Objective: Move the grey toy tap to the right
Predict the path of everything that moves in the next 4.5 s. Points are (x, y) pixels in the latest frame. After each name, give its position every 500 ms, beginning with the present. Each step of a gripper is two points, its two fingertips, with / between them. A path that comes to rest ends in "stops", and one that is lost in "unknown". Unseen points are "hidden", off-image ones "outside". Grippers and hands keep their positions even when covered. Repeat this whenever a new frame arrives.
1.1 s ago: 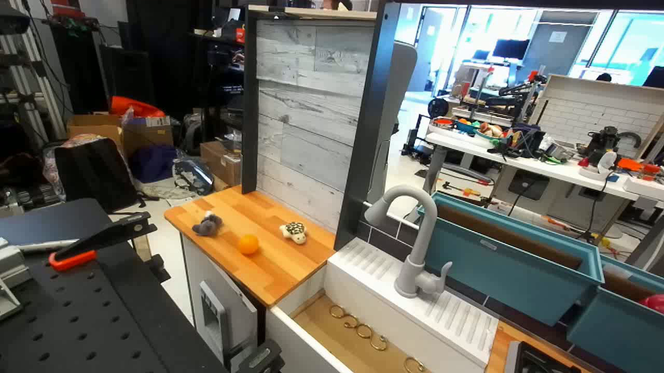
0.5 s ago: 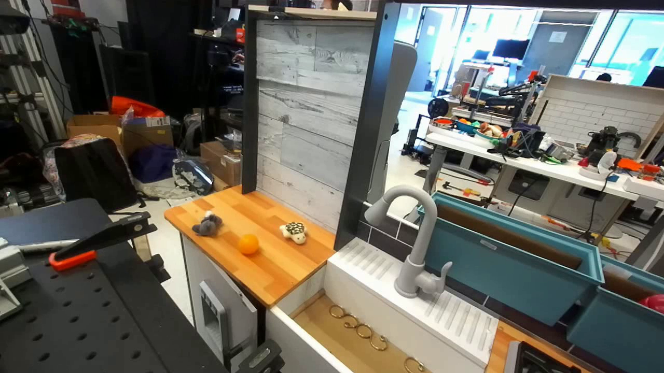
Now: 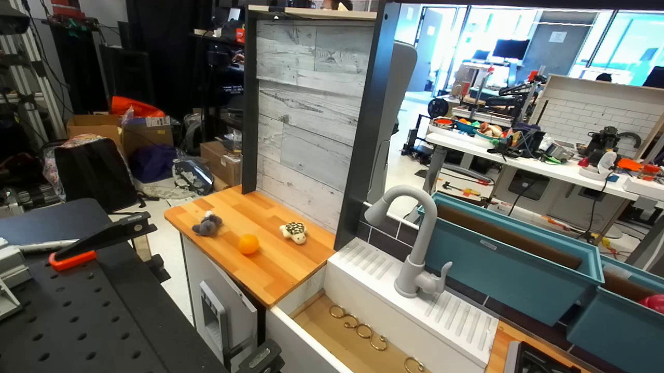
black two-finger gripper: outside (230, 80)/(300, 89) (318, 149)/(374, 160) (349, 175)/(394, 188) (360, 198)/(400, 213) (361, 206)/(399, 222) (366, 202)/(403, 218) (373, 206)/(410, 224) (376, 218)/(412, 237) (380, 249)/(418, 273)

